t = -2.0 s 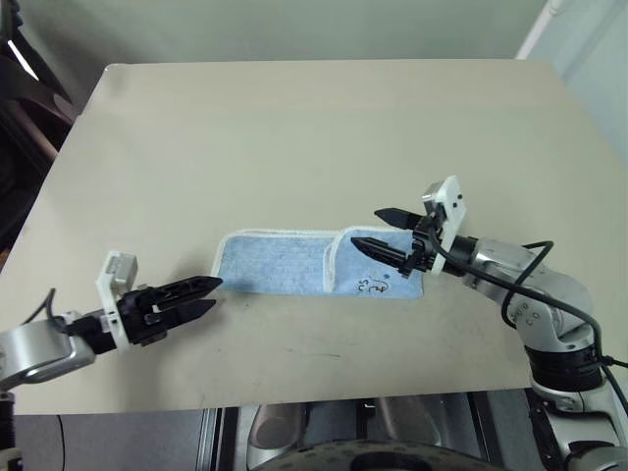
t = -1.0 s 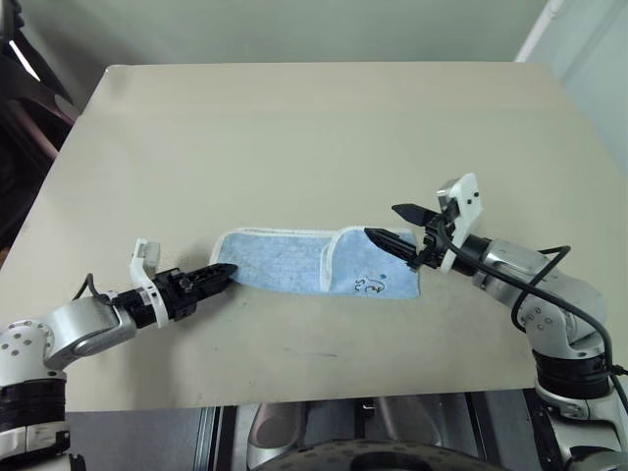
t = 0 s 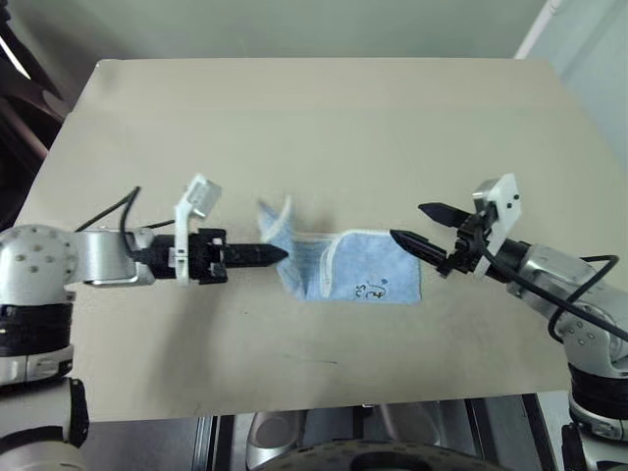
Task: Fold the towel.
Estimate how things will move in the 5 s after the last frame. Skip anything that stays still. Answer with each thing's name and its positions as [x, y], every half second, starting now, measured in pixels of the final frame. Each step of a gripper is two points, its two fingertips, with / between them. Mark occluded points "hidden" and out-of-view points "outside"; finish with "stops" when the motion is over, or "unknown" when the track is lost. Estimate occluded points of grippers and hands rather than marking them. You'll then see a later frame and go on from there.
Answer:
light blue towel: [342, 262] [359, 263] [374, 264] [382, 265] [384, 266] [384, 266] [384, 267] [385, 270] [386, 271] [385, 268] [384, 265]
left gripper: [289, 253]/[287, 256] [339, 269]/[338, 271] [389, 279]/[387, 281] [413, 275]/[415, 284] [409, 243]/[417, 265] [369, 205]/[373, 222] [383, 248]/[382, 251] [394, 273]/[393, 275] [397, 278]/[396, 280] [392, 270]/[391, 272] [384, 256]/[383, 258]
right gripper: [418, 206]/[390, 231] [448, 207]/[415, 228] [478, 212]/[440, 229] [489, 210]/[448, 228] [476, 207]/[441, 225] [427, 213]/[414, 225] [398, 229]/[397, 232] [391, 261]/[390, 263] [390, 267]/[389, 269] [396, 260]/[395, 262] [405, 248]/[404, 251]

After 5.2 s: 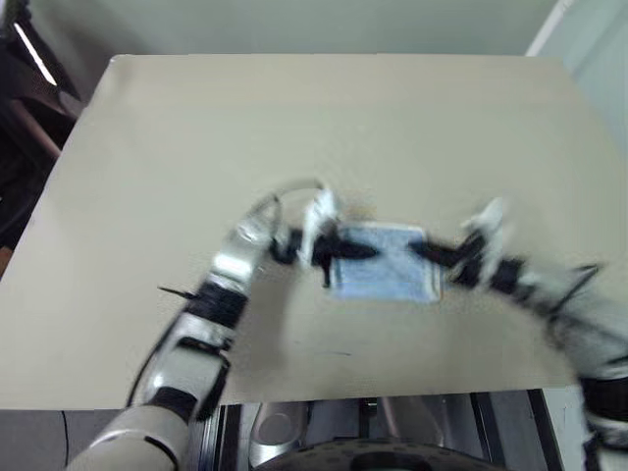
light blue towel: [384, 263] [391, 272] [391, 272] [389, 267] [388, 266] [389, 266] [380, 264] [366, 262] [371, 261] [420, 240] [555, 200]
left gripper: [381, 251]/[380, 253] [379, 216]/[378, 219] [360, 230]/[360, 235] [350, 221]/[351, 242] [341, 216]/[343, 262] [340, 229]/[343, 277] [339, 234]/[343, 281] [339, 235]/[343, 282] [341, 236]/[344, 284] [349, 235]/[353, 282] [363, 230]/[364, 276]
right gripper: [409, 243]/[408, 246] [437, 201]/[429, 212] [458, 216]/[439, 234] [459, 230]/[442, 241] [440, 244]/[439, 249] [429, 260]/[438, 272] [416, 265]/[426, 276] [386, 267]/[395, 274] [387, 270]/[391, 273] [435, 244]/[438, 247] [562, 196]/[562, 202]

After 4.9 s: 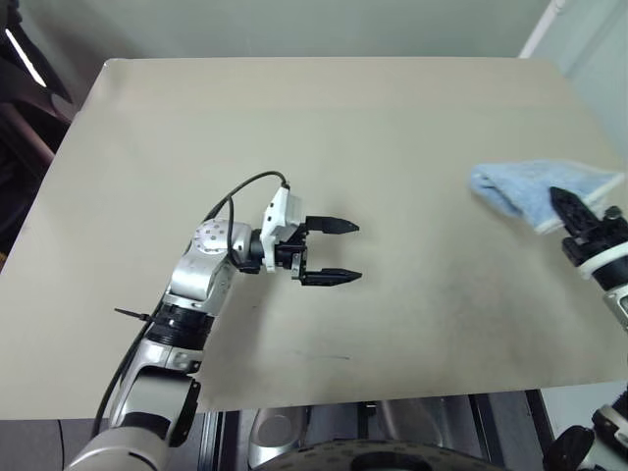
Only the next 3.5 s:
light blue towel: [545, 192] [595, 233] [603, 178] [590, 174] [575, 190] [563, 203] stops
left gripper: [360, 229]/[362, 275] [373, 234]/[374, 281] [374, 234]/[375, 282] [372, 234]/[374, 281] [371, 234]/[373, 281] [370, 233]/[373, 280] [370, 232]/[373, 279] [378, 221]/[382, 268]
right gripper: [551, 187]/[551, 192] [610, 233]/[608, 238] [626, 172]/[626, 178] [606, 171]/[607, 180] [583, 193]/[586, 204] [570, 212]/[574, 225] [597, 220]/[599, 233] [566, 178]/[568, 185]

